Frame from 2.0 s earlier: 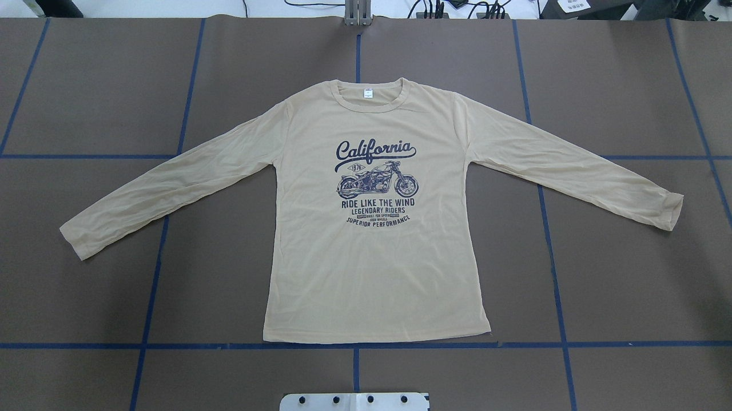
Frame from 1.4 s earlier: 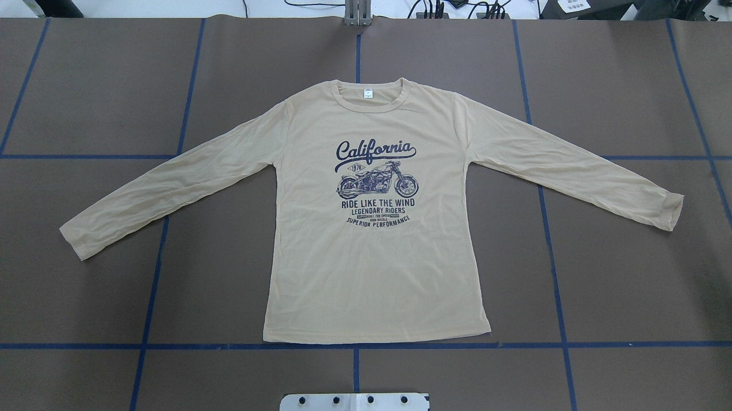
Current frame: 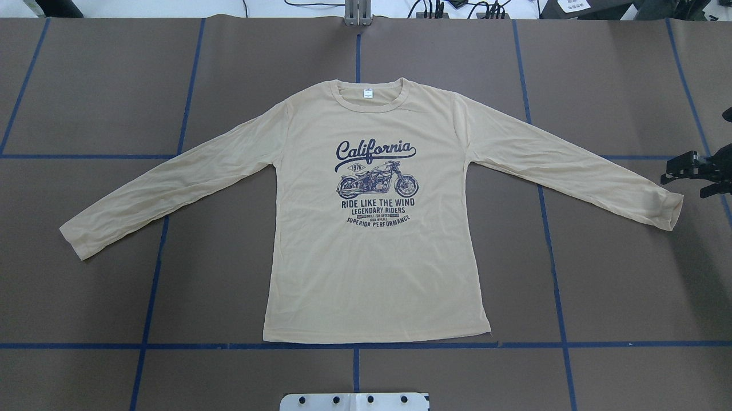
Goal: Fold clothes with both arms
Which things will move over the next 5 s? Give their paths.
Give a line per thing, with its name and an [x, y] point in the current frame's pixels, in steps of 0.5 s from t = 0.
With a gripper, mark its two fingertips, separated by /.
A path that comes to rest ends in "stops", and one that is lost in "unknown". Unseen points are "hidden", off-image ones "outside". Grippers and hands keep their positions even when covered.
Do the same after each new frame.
beige long-sleeve shirt: [373, 204] [373, 204] [373, 204] [373, 204] [373, 204] [373, 204] [371, 204] [369, 204] [360, 205] [351, 206] [346, 208]
robot's right gripper: [663, 181]/[700, 193] [657, 180]/[694, 192] [653, 179]/[689, 190] [657, 185]/[692, 196] [665, 194]/[691, 203] [675, 199]/[677, 199] [673, 193]/[674, 194] [635, 161]/[635, 161] [506, 120]/[507, 120] [405, 97]/[406, 98] [322, 97]/[323, 97]

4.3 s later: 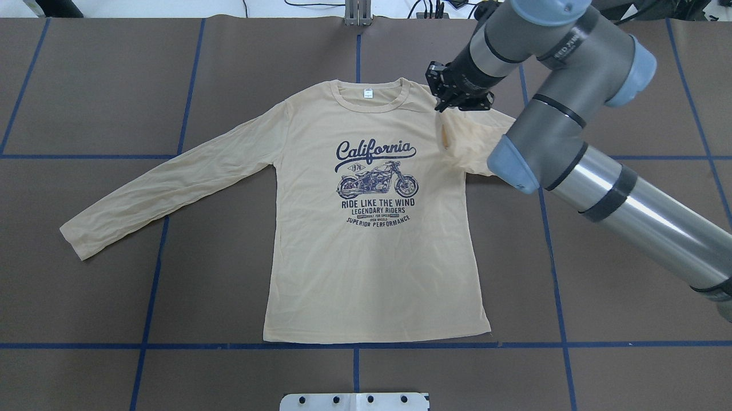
robot's left gripper: outside outside outside outside outside [24, 157]/[63, 167] [40, 194]/[70, 200] [46, 213]/[67, 215] [53, 222]/[72, 224] [57, 226]/[74, 228] [63, 228]/[69, 228]
robot's right gripper: [439, 107]/[440, 108] [351, 88]/[351, 89] [297, 120]/[297, 121] [280, 129]/[281, 130] [259, 128]/[292, 140] [321, 120]/[363, 141] [403, 128]/[442, 151] [417, 129]/[455, 152] stops

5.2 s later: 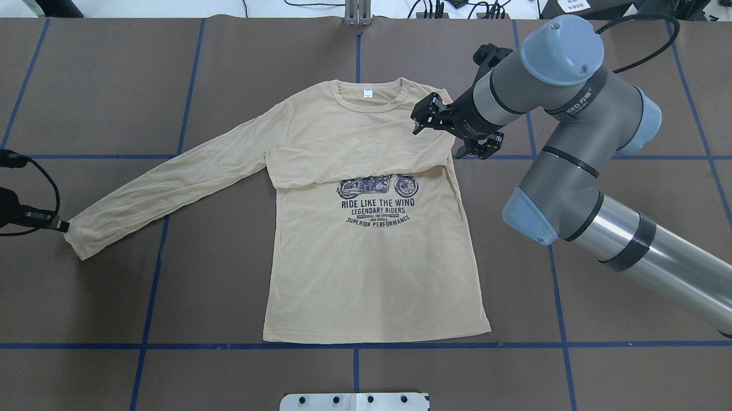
beige long-sleeve shirt: [343, 211] [346, 211] [355, 211] [363, 212] [367, 213] stops
robot's left gripper: [66, 228]/[66, 228] [90, 210]/[90, 210] [192, 127]/[192, 127] [338, 105]/[338, 105] [412, 96]/[413, 96] [434, 112]/[435, 112] [429, 118]/[453, 104] [358, 126]/[399, 104] [297, 135]/[335, 118] [280, 133]/[320, 119] [280, 135]/[320, 122]
robot's right gripper: [417, 131]/[455, 154] [459, 121]/[497, 145] [540, 122]/[579, 143] [594, 130]/[634, 148] [598, 131]/[638, 149] [596, 130]/[637, 148] [589, 132]/[629, 151] [517, 176]/[554, 201] [462, 244]/[496, 273] [458, 282]/[491, 310] [463, 299]/[495, 324]

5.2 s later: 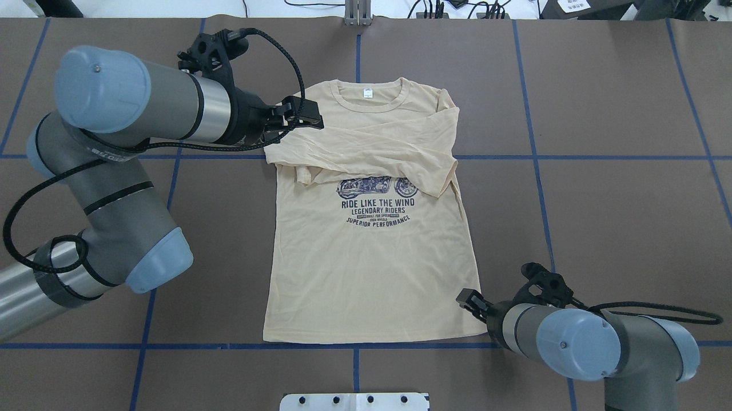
beige long-sleeve shirt: [369, 215] [369, 215] [369, 215] [370, 215] [373, 218] [375, 220] [376, 222] stops
robot's left gripper: [280, 136]/[320, 123] [281, 136]/[321, 123] [282, 136]/[322, 123] [281, 136]/[321, 123] [278, 145]/[317, 129] [271, 226]/[308, 206] [268, 326]/[305, 307] [267, 343]/[298, 328] [270, 344]/[295, 332] [272, 345]/[293, 334] [271, 349]/[289, 340]
robot's right gripper: [464, 303]/[495, 328] [465, 308]/[494, 331] [469, 311]/[493, 331] [475, 316]/[486, 326] [486, 322]/[487, 324] [492, 334]/[494, 335] stops

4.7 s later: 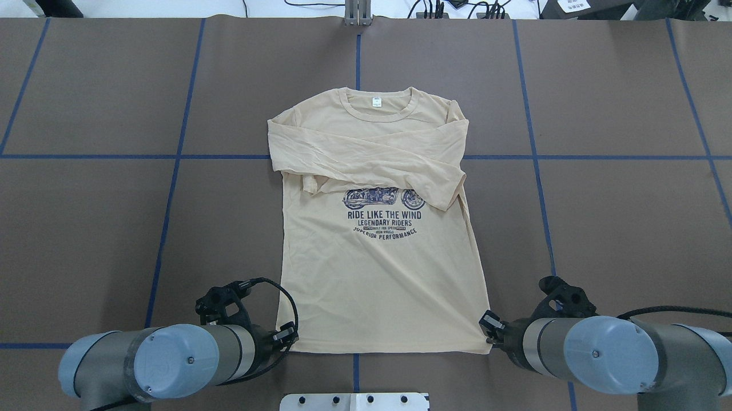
beige long-sleeve shirt: [377, 224] [377, 232] [376, 240] [375, 248] [375, 237] [371, 192] [373, 181] [372, 177] [368, 173] stops
robot's left gripper: [271, 347]/[292, 337] [277, 348]/[284, 344] [280, 352]/[280, 352] [272, 373]/[272, 373] [275, 321]/[276, 320] [261, 208]/[261, 208] [257, 170]/[257, 170] [264, 143]/[265, 143] [273, 127]/[273, 127] stops
robot's right gripper: [491, 338]/[493, 339] [491, 338]/[493, 339] [491, 338]/[492, 339] [490, 352]/[492, 353] [491, 305]/[493, 306] [478, 195]/[479, 196] [488, 144]/[489, 145] [467, 117]/[468, 118] [456, 112]/[457, 113] stops

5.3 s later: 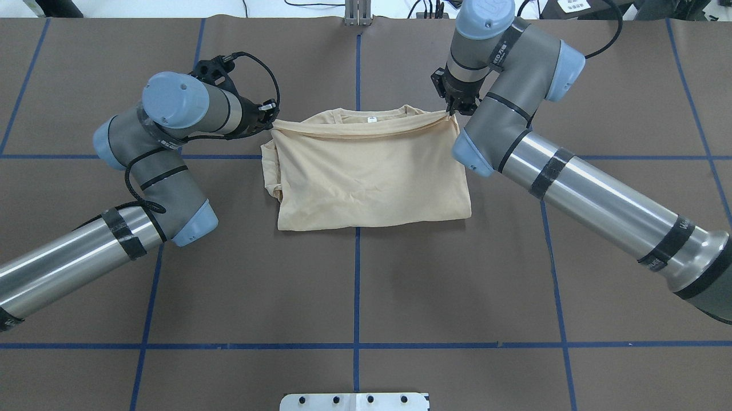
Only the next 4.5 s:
beige long-sleeve shirt: [366, 170] [366, 170] [366, 170] [366, 170] [366, 170] [366, 170] [366, 170] [376, 189] [394, 221] [414, 260]
robot's left gripper: [269, 125]/[269, 125] [263, 124]/[273, 118] [256, 98]/[267, 91] [251, 93]/[265, 83] [245, 92]/[259, 82] [243, 90]/[258, 81] [242, 90]/[256, 81] [238, 92]/[253, 82] [241, 92]/[254, 83] [255, 105]/[269, 96]
robot's right gripper: [451, 111]/[452, 112] [441, 100]/[456, 112] [452, 109]/[477, 129] [465, 167]/[491, 188] [456, 193]/[479, 216] [451, 199]/[473, 221] [456, 199]/[476, 220] [466, 205]/[468, 207] [472, 219]/[473, 220] [471, 349]/[472, 350]

